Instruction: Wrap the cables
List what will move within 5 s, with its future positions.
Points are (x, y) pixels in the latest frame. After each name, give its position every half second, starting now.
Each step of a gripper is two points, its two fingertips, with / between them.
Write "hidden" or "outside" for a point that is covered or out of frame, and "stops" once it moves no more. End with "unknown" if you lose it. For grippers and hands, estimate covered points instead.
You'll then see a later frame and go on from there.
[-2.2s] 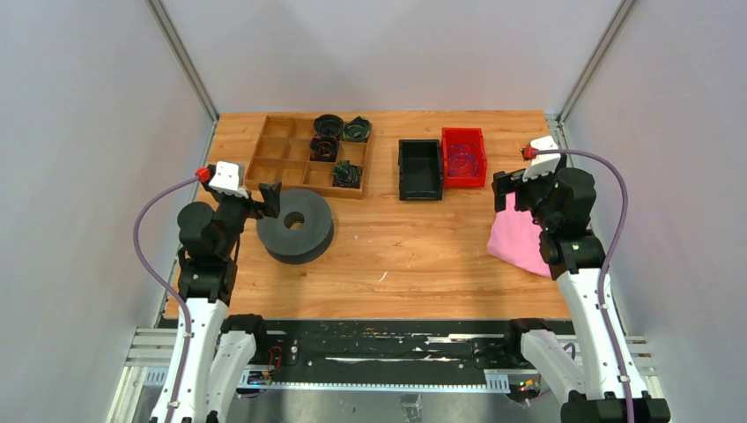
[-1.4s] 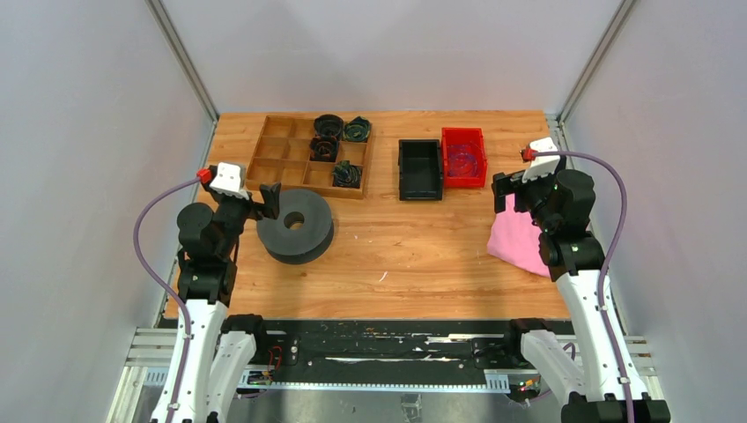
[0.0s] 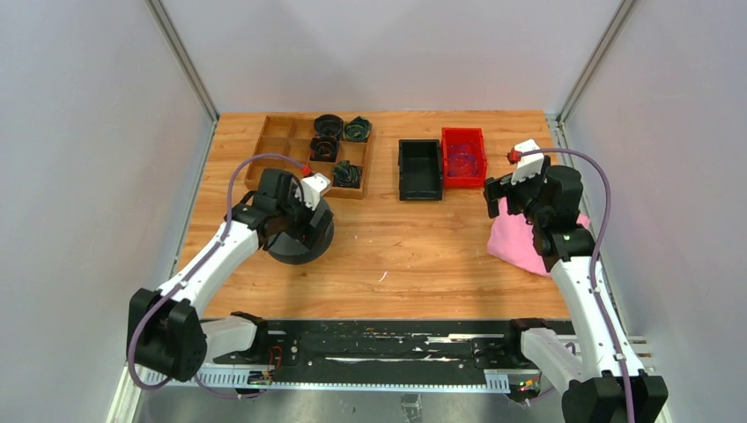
dark gray spool: (298, 228) (302, 232) (307, 235) (337, 241) (373, 247) stops
thin blue cable: (463, 159) (463, 159) (463, 159) (463, 159) (463, 159) (463, 159) hidden hidden hidden (486, 116) (539, 123)
robot's left gripper: (301, 219)/(325, 238) (301, 224)/(326, 241) (308, 230)/(332, 249) (358, 243)/(373, 267) (383, 249)/(399, 275) (384, 227)/(398, 256) (358, 190)/(378, 213) (357, 192)/(376, 215) (342, 180)/(366, 203) (321, 171)/(350, 194) (320, 173)/(347, 198)
robot's right gripper: (485, 192)/(521, 177) (484, 194)/(520, 179) (485, 194)/(520, 180) (485, 194)/(520, 180) (483, 197)/(518, 183) (465, 165)/(491, 154) (458, 169)/(476, 154) (462, 168)/(464, 165) (473, 129)/(474, 129) (508, 95)/(509, 95) (582, 73)/(584, 72)

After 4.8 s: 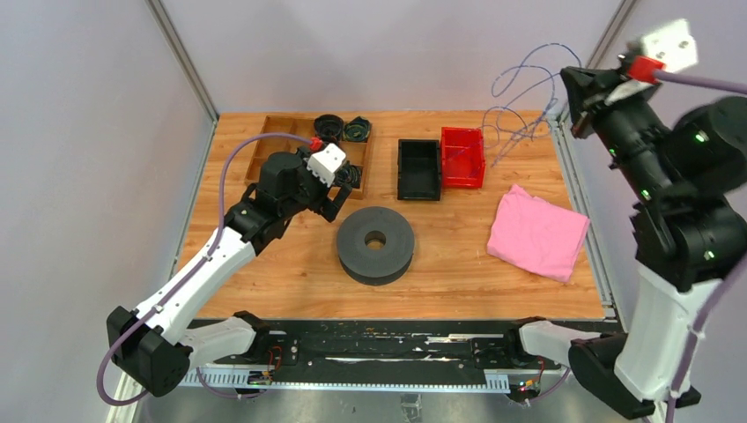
thin blue cable: (523, 105) (490, 181) (457, 230) (463, 253) (463, 253) (463, 251) (467, 251) (470, 249) (478, 259) (469, 266) (466, 268)
robot's right gripper: (561, 67)/(563, 67) (524, 134)/(525, 133) (487, 228)/(488, 227) (477, 241)/(494, 226) (471, 207)/(489, 193) (471, 206)/(471, 205) (485, 197)/(486, 196) (500, 180)/(501, 179) (505, 171)/(506, 170) (480, 205)/(481, 204) (482, 223)/(492, 212)

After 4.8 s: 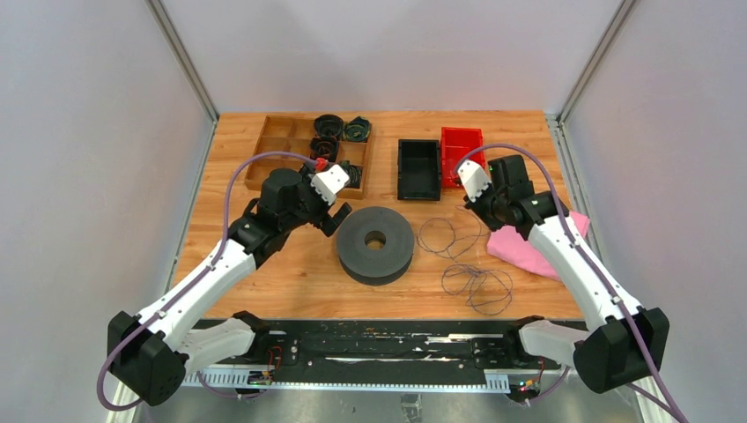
dark gray spool: (375, 245) (375, 245) (375, 245) (375, 245) (375, 245) (375, 245) (375, 245) (376, 245) (380, 242) (386, 237) (384, 232)
robot's left gripper: (323, 185)/(347, 212) (320, 187)/(344, 214) (319, 190)/(343, 216) (319, 193)/(343, 219) (341, 208)/(356, 239) (374, 243)/(374, 279) (381, 247)/(379, 280) (379, 251)/(376, 283) (381, 256)/(381, 282) (383, 238)/(390, 256) (379, 228)/(386, 229)
robot's right gripper: (483, 217)/(485, 215) (468, 223)/(481, 206) (436, 250)/(443, 240) (430, 262)/(437, 252) (431, 259)/(433, 256) (436, 248)/(437, 247) (439, 250)/(439, 249) (439, 248)/(440, 247) (442, 243)/(443, 243) (450, 227)/(450, 227) (452, 221)/(453, 221)

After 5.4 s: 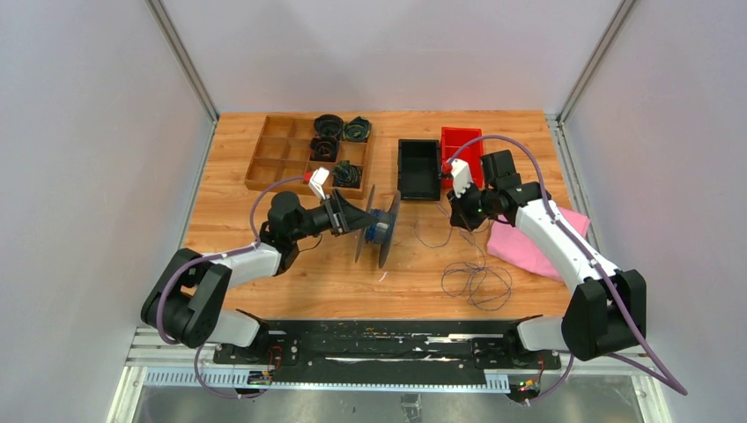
dark gray spool: (377, 227) (376, 228) (375, 229) (375, 228) (375, 228) (375, 227) (375, 223) (376, 220) (377, 216) (378, 211) (378, 207)
robot's left gripper: (371, 222)/(378, 219) (369, 222)/(375, 216) (368, 222)/(374, 215) (363, 224)/(372, 217) (359, 223)/(371, 218) (359, 214)/(370, 214) (343, 193)/(357, 199) (334, 188)/(350, 195) (333, 186)/(349, 195) (347, 162)/(361, 186) (384, 174)/(393, 197)
robot's right gripper: (452, 223)/(452, 222) (451, 223)/(452, 222) (450, 223)/(451, 223) (450, 224)/(450, 223) (452, 225)/(453, 224) (456, 228)/(459, 225) (442, 236)/(448, 228) (431, 250)/(438, 243) (435, 233)/(436, 232) (448, 197)/(448, 196) (445, 193)/(446, 192)

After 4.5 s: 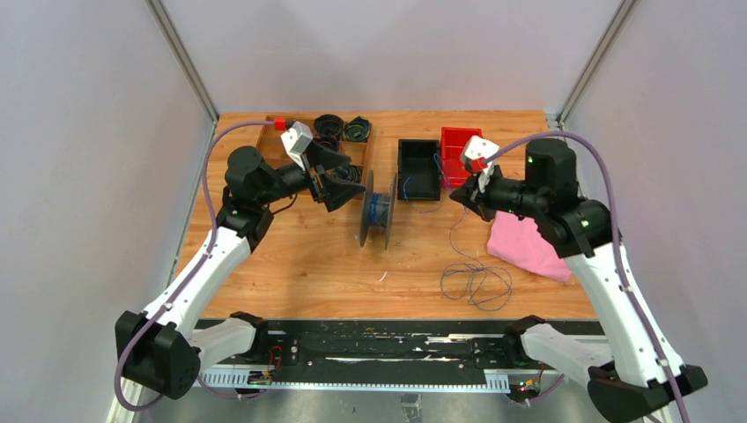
robot's left gripper: (351, 161)/(365, 186) (388, 178)/(396, 200) (391, 180)/(404, 190) (401, 189)/(401, 189) (385, 174)/(385, 174) (385, 184)/(385, 184) (398, 191)/(398, 191) (401, 187)/(401, 187) stops
robot's right gripper: (450, 196)/(450, 195) (444, 193)/(445, 192) (443, 192)/(443, 191) (445, 193)/(445, 192) (459, 221)/(463, 217) (448, 230)/(460, 204) (407, 221)/(413, 197) (397, 224)/(399, 204) (398, 225)/(398, 214) (392, 233)/(392, 220) (392, 225)/(392, 224)

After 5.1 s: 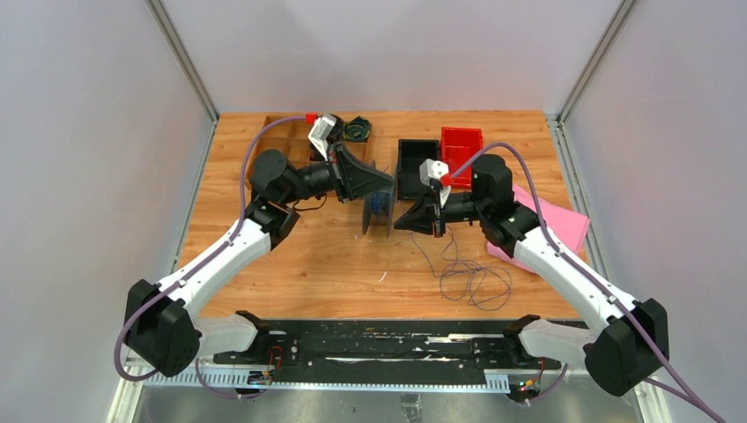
robot's left gripper: (393, 180)/(393, 180) (366, 170)/(380, 180) (378, 185)/(391, 200) (392, 191)/(401, 199) (397, 192)/(404, 197) (401, 193)/(401, 193) (387, 189)/(387, 189) (379, 188)/(379, 188) (377, 179)/(377, 179) (375, 171)/(375, 171) (374, 171)/(374, 171)
robot's right gripper: (394, 226)/(394, 225) (402, 227)/(403, 226) (402, 239)/(402, 238) (394, 236)/(394, 235) (388, 236)/(388, 235) (388, 235)/(388, 234) (394, 228)/(394, 227) (393, 228)/(393, 227) (388, 227)/(389, 225) (383, 228)/(385, 216) (376, 216)/(380, 197)

